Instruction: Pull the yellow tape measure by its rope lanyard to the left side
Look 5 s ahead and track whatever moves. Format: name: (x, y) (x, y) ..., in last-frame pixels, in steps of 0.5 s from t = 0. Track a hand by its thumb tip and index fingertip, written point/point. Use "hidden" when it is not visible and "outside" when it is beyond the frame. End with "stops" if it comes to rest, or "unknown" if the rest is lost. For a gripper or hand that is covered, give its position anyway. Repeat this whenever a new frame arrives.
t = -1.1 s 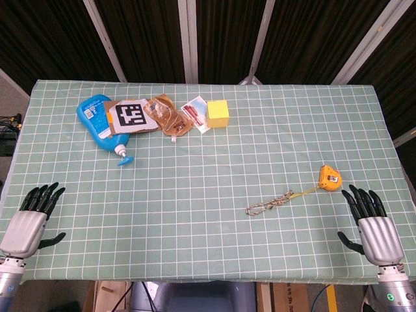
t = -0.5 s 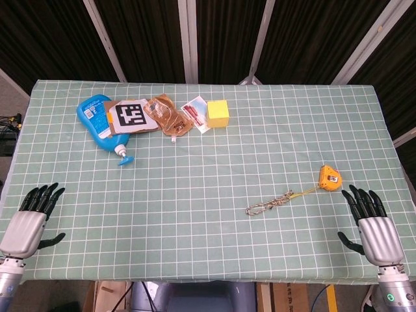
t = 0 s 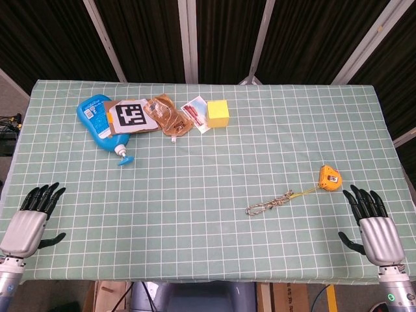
left robot hand: (66, 234)/(65, 189) (83, 227)/(88, 186) (131, 213)/(143, 185) (183, 205)/(195, 186) (214, 206)/(224, 191) (234, 211)/(242, 200) (241, 213)/(247, 205) (245, 215)/(249, 209) (246, 214)/(248, 212) (246, 215)/(248, 213) (245, 206)/(247, 204)

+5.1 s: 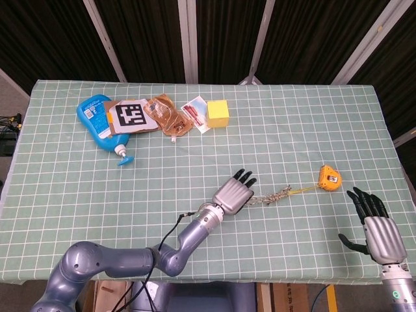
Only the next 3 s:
yellow tape measure: (330, 178) (307, 181) (274, 184) (226, 185) (174, 186) (152, 186) (147, 185)
braided rope lanyard: (268, 198) (245, 185) (212, 178) (163, 174) (109, 169) (92, 178) (86, 192)
left robot hand: (244, 205)/(246, 202) (220, 188)/(222, 185) (184, 176)/(186, 174) (135, 171)/(137, 168) (80, 163)/(82, 160) (58, 169)/(58, 155) (60, 209)/(56, 171)

